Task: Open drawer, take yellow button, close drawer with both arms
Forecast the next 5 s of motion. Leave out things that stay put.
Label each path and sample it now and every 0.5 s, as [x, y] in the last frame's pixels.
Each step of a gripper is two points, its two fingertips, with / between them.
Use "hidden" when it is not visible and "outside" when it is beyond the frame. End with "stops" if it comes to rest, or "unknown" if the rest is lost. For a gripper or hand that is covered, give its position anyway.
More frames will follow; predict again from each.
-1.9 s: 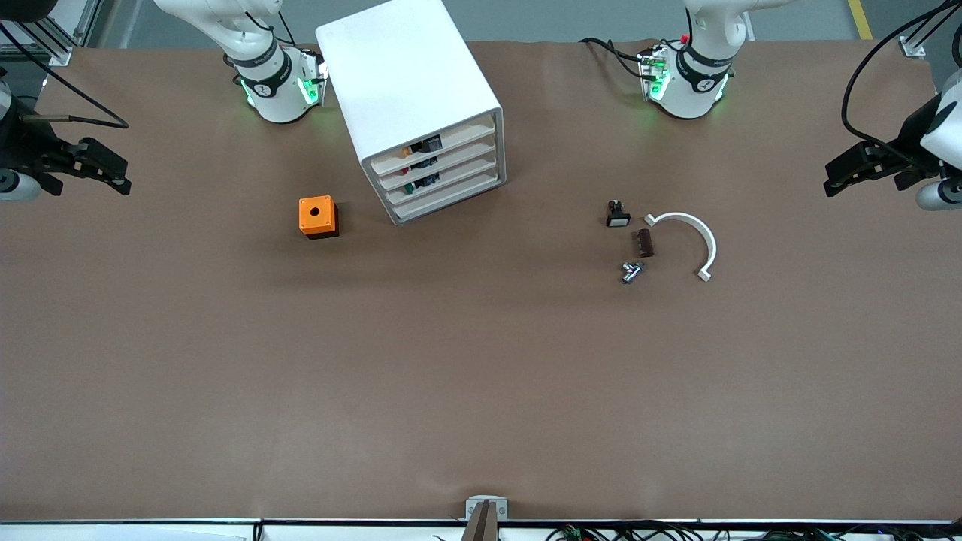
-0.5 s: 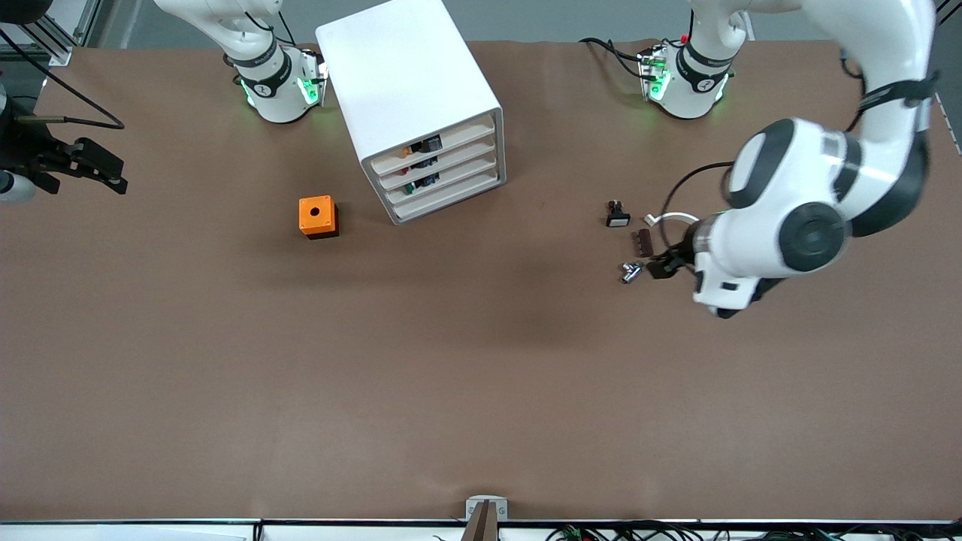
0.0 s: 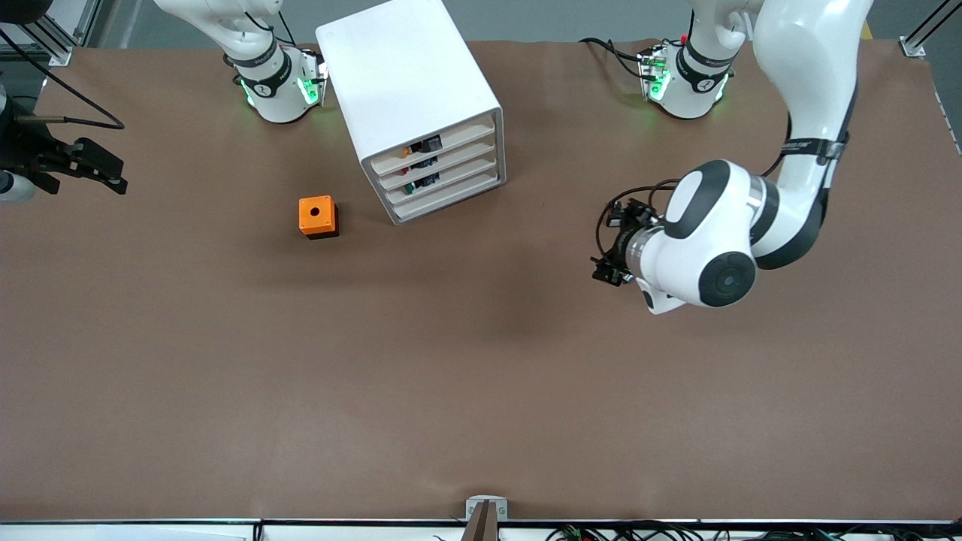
white cabinet drawer: [413, 102] [413, 102] [413, 102] [413, 102] [413, 102] [413, 102] [413, 102] [427, 129] [436, 150] stops
yellow button with black body: [421, 147] [421, 147] [421, 147] [421, 147] [421, 147] [421, 147] [421, 147] [437, 171] [445, 192] stops
robot's left gripper: [593, 256]/[612, 214] [546, 234]/[542, 193] [517, 215]/[507, 186] [486, 186]/[478, 163] [468, 173]/[461, 153] [452, 154]/[446, 135] [447, 145]/[445, 140] [463, 173]/[462, 169] [477, 199]/[474, 188] [502, 235]/[494, 203] [563, 277]/[556, 239]
robot's right gripper: [59, 190]/[122, 190] [59, 191]/[122, 190] [60, 191]/[123, 190] [79, 190]/[138, 194] [174, 164]/[221, 191] [250, 144]/[284, 180] [303, 135]/[330, 174] [385, 144]/[410, 182] [437, 148]/[459, 184] [450, 157]/[472, 191] [441, 169]/[463, 200]

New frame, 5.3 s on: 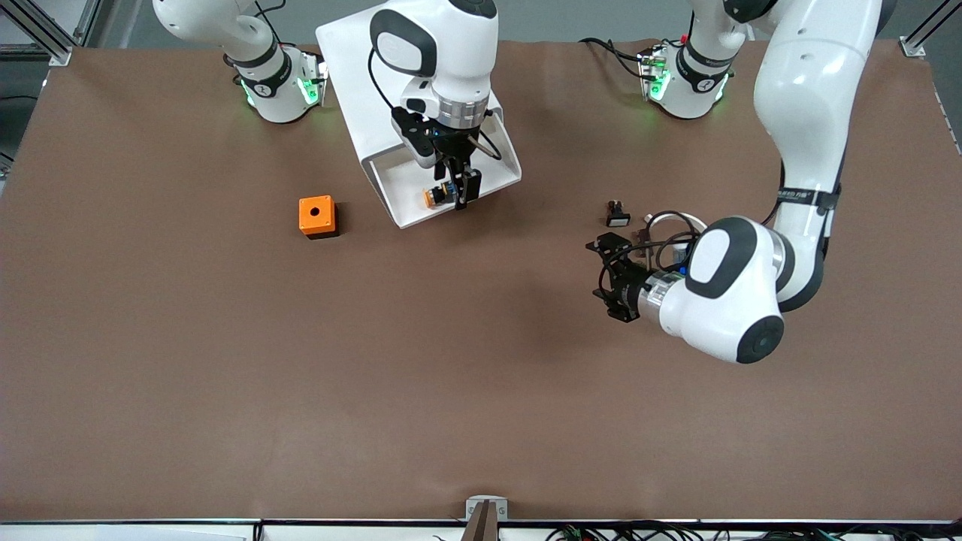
white cabinet drawer: [436, 150] [436, 150] [436, 150] [436, 150] [435, 148] [427, 132] [416, 107] stops
yellow button with black body: [445, 192] [443, 196] [397, 222] [343, 255] [265, 310] [210, 352] [209, 359] [213, 358] stops
robot's left gripper: [596, 288]/[590, 245] [599, 283]/[611, 235] [593, 279]/[619, 237] [548, 284]/[582, 252] [474, 244]/[512, 223] [446, 200]/[484, 181] [432, 168]/[469, 149] [434, 164]/[471, 146] [472, 222]/[505, 195] [604, 306]/[638, 270] [731, 292]/[779, 262]
robot's right gripper: [440, 178]/[459, 206] [446, 190]/[453, 201] [422, 190]/[432, 202] [336, 247]/[350, 257] [248, 307]/[264, 313] [202, 347]/[217, 349] [204, 356]/[218, 356] [203, 356]/[218, 355] [192, 360]/[226, 357] [154, 350]/[200, 346] [108, 298]/[159, 295]

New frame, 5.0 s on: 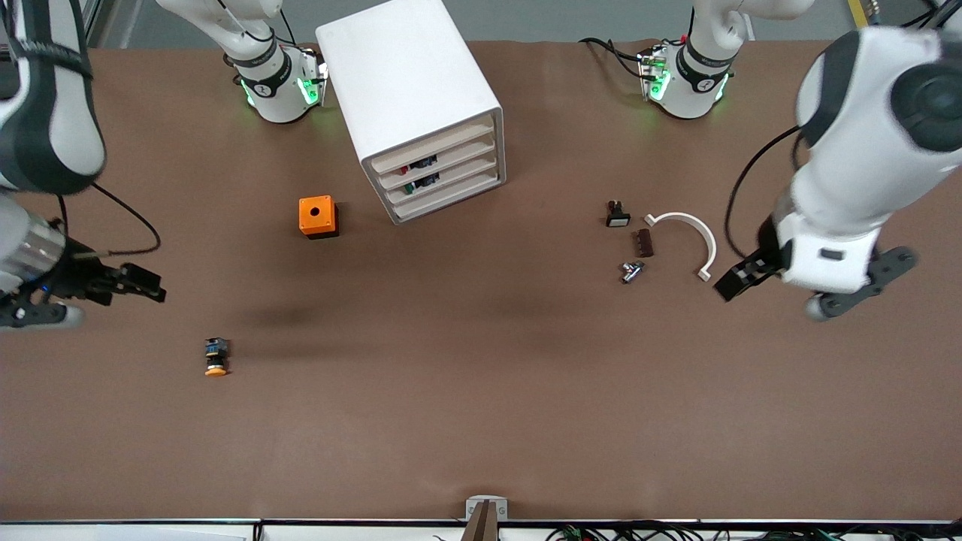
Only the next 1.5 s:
robot's left gripper: [726, 295]/[773, 264] [823, 218]/[886, 199] [882, 173]/[954, 164] [860, 161]/[930, 156]
robot's right gripper: [111, 302]/[161, 298] [73, 231]/[128, 229] [70, 200]/[123, 199] [55, 196]/[112, 196]

